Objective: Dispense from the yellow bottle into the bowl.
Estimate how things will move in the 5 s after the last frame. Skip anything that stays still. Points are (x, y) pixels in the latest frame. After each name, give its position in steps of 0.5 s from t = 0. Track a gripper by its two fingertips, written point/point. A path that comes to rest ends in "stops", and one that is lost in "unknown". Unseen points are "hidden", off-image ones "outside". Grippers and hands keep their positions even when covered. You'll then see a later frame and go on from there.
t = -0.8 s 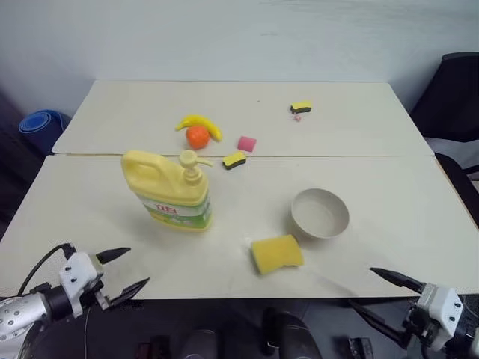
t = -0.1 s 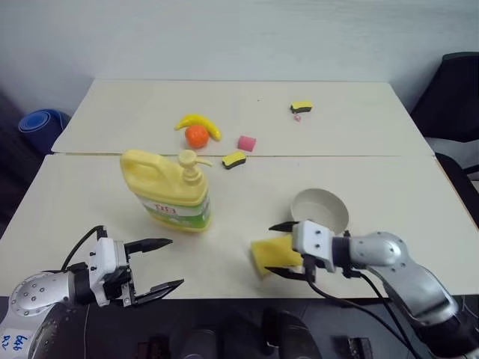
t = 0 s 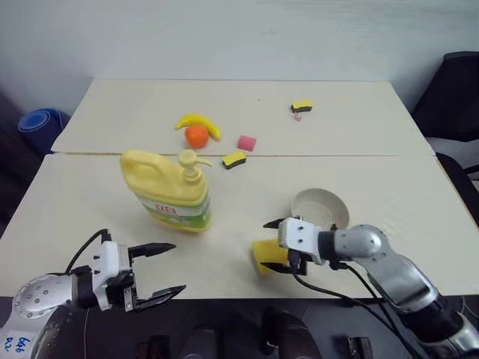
large yellow sponge: (277, 254) (278, 256) (302, 228) (343, 207) (397, 206) (372, 201) (358, 205) (358, 205) (358, 205) (358, 205) (351, 204)
grey bowl: (320, 213) (320, 213) (320, 213) (320, 213) (320, 213) (320, 213) (319, 213) (316, 213) (294, 191) (260, 185) (237, 177)
left gripper: (177, 246)/(186, 286) (182, 248)/(191, 289) (186, 236)/(197, 277) (193, 225)/(204, 266) (192, 217)/(203, 257) (174, 218)/(187, 256) (164, 224)/(177, 261) (163, 216)/(179, 252) (156, 158)/(163, 173) (176, 137)/(178, 140) (196, 140)/(198, 143)
right gripper: (263, 226)/(260, 263) (274, 253)/(270, 276) (298, 222)/(296, 235) (339, 200)/(338, 204) (402, 198)/(391, 211) (366, 194)/(351, 222) (310, 215)/(301, 244) (299, 224)/(293, 237) (282, 208)/(277, 217) (257, 207)/(252, 217) (236, 200)/(233, 211)

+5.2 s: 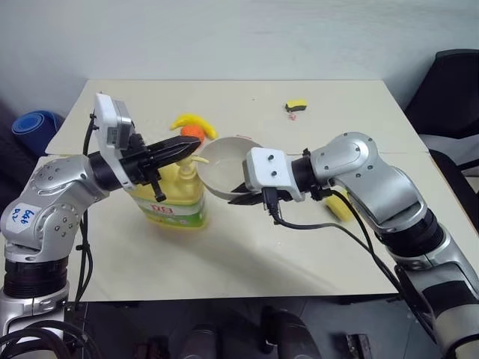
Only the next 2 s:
grey bowl: (231, 169) (231, 170) (233, 174) (291, 197) (292, 203)
left gripper: (199, 139)/(201, 142) (199, 141)/(200, 144) (198, 141)/(200, 144) (163, 209)/(165, 212) (150, 224)/(152, 226)
right gripper: (231, 191)/(228, 203) (229, 191)/(226, 203) (231, 195)/(228, 206) (284, 214)/(281, 221) (290, 204)/(284, 235)

